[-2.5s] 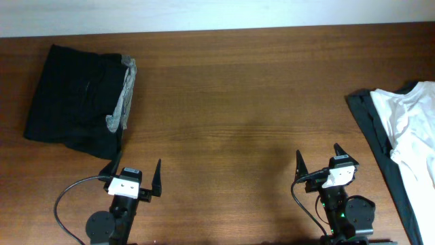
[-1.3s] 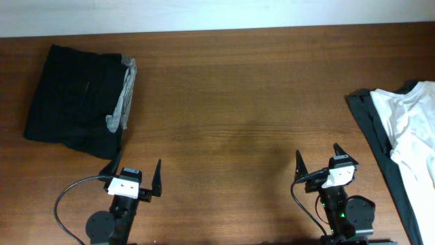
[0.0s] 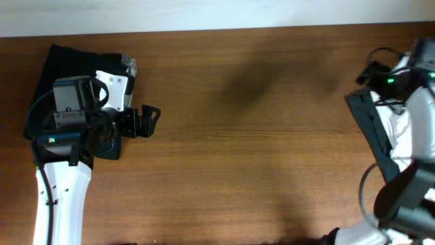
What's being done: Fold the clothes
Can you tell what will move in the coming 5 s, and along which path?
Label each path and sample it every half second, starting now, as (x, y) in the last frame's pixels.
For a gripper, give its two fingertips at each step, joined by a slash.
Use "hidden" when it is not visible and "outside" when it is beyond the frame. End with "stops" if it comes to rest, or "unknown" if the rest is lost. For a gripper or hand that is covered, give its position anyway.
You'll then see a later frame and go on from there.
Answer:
white T-shirt: (415, 144) (415, 144) (372, 131) (304, 122) (265, 122) (265, 122) (212, 124) (212, 124) (212, 124) (211, 123) (209, 120)
robot's left gripper: (125, 107)/(158, 112) (125, 111)/(158, 115) (125, 112)/(158, 116) (106, 111)/(145, 116) (177, 94)/(204, 103) (190, 108)/(190, 108) (136, 103)/(136, 103) (155, 90)/(160, 89) (172, 74)/(180, 76) (162, 75)/(162, 75) (154, 64)/(157, 64)
robot's right gripper: (364, 76)/(389, 97) (398, 122)/(405, 130) (377, 40)/(377, 40) (211, 98)/(233, 91) (262, 85)/(290, 82) (264, 90)/(291, 87) (295, 96)/(312, 99) (327, 107)/(327, 107) (330, 73)/(330, 73) (306, 69)/(306, 69) (316, 102)/(325, 106)

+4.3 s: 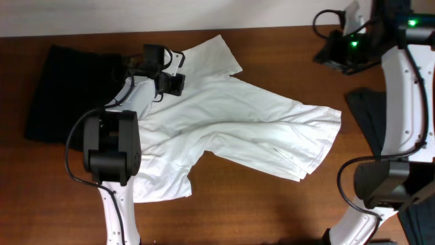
robot's left gripper: (181, 83)/(181, 83) (138, 66)/(139, 66) (173, 71)/(176, 72) (157, 53)/(166, 55) (142, 102)/(143, 102) (126, 161)/(143, 158) (144, 193)/(149, 190) (107, 178)/(112, 174) (142, 189)/(142, 189) (98, 173)/(98, 173) (95, 173)/(95, 173)
robot's right gripper: (312, 59)/(312, 59) (308, 91)/(312, 93) (322, 115)/(323, 115) (341, 70)/(341, 70) (343, 49)/(354, 55) (306, 71)/(329, 78) (314, 111)/(337, 121) (308, 143)/(329, 156) (312, 130)/(329, 144) (313, 130)/(332, 145) (313, 110)/(316, 112)

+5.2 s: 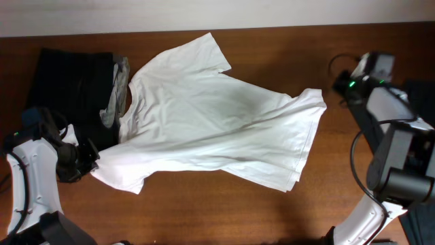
white T-shirt: (207, 121) (207, 121) (207, 121) (207, 121) (207, 121) (214, 117) (240, 103) stops
robot's left gripper: (97, 167)/(97, 167) (97, 164)/(100, 162) (100, 163)/(115, 154) (99, 162)/(115, 152) (98, 157)/(115, 147) (98, 157)/(115, 147) (115, 142)/(134, 134) (134, 124)/(155, 121) (135, 128)/(156, 126) (135, 127)/(156, 126) (130, 127)/(152, 126)
robot's right gripper: (338, 82)/(339, 83) (321, 86)/(330, 91) (282, 93)/(296, 97) (285, 104)/(290, 105) (283, 85)/(297, 87) (280, 97)/(281, 97) (291, 49)/(311, 52) (319, 86)/(340, 96) (317, 141)/(336, 151) (325, 151)/(336, 158) (331, 147)/(340, 153)

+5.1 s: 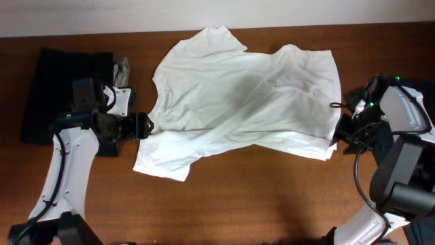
white T-shirt: (240, 104) (240, 104) (240, 104) (246, 109) (252, 116) (252, 116) (250, 118) (245, 120) (241, 123) (236, 126) (235, 126)
robot's left gripper: (130, 127)/(152, 126) (130, 127)/(152, 126) (130, 127)/(152, 126) (130, 127)/(152, 126) (132, 133)/(156, 131) (153, 161)/(170, 159) (153, 164)/(168, 162) (166, 159)/(171, 158) (144, 170)/(145, 169) (138, 169)/(142, 167) (168, 121)/(168, 121)
robot's right gripper: (330, 145)/(343, 153) (320, 152)/(328, 158) (327, 150)/(331, 152) (352, 177)/(353, 177) (366, 176)/(372, 179) (345, 140)/(354, 147) (344, 135)/(354, 141) (343, 134)/(353, 141) (343, 133)/(353, 139) (316, 130)/(319, 132) (307, 143)/(307, 143)

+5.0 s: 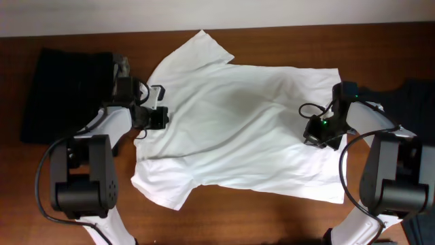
white T-shirt: (235, 126) (229, 120) (228, 118) (231, 114) (234, 110) (233, 111) stops
robot's left gripper: (168, 120)/(168, 120) (149, 97)/(149, 97) (161, 86)/(165, 85) (174, 99)/(180, 99) (168, 113)/(179, 114) (162, 123)/(164, 123) (148, 134)/(152, 134) (155, 98)/(155, 98) (166, 92)/(166, 92) (153, 49)/(163, 49) (116, 83)/(137, 83)
robot's right gripper: (307, 143)/(307, 143) (310, 148)/(311, 149) (324, 90)/(325, 90) (317, 85)/(317, 85) (323, 58)/(327, 62) (319, 151)/(321, 152) (338, 159)/(338, 159) (310, 119)/(310, 119) (309, 119)/(310, 119) (309, 117)/(313, 120) (328, 114)/(344, 124)

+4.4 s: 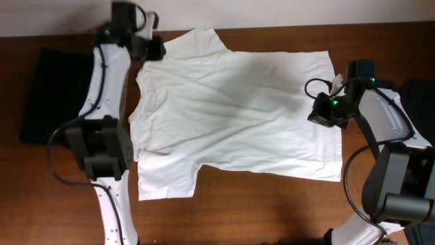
robot's left gripper: (160, 53)/(166, 53) (124, 55)/(141, 56) (159, 194)/(174, 190) (167, 188)/(173, 186) (160, 182)/(160, 182) (160, 177)/(160, 177) (161, 175)/(161, 175) (154, 167)/(154, 167) (147, 158)/(147, 158) (143, 143)/(143, 143) (151, 127)/(151, 127)
robot's right gripper: (309, 118)/(310, 119) (326, 113)/(336, 119) (332, 117)/(351, 130) (336, 119)/(356, 133) (333, 158)/(350, 172) (320, 181)/(336, 195) (337, 174)/(337, 174) (324, 148)/(324, 148) (335, 157)/(336, 157) (346, 140)/(347, 141) (340, 124)/(341, 124)

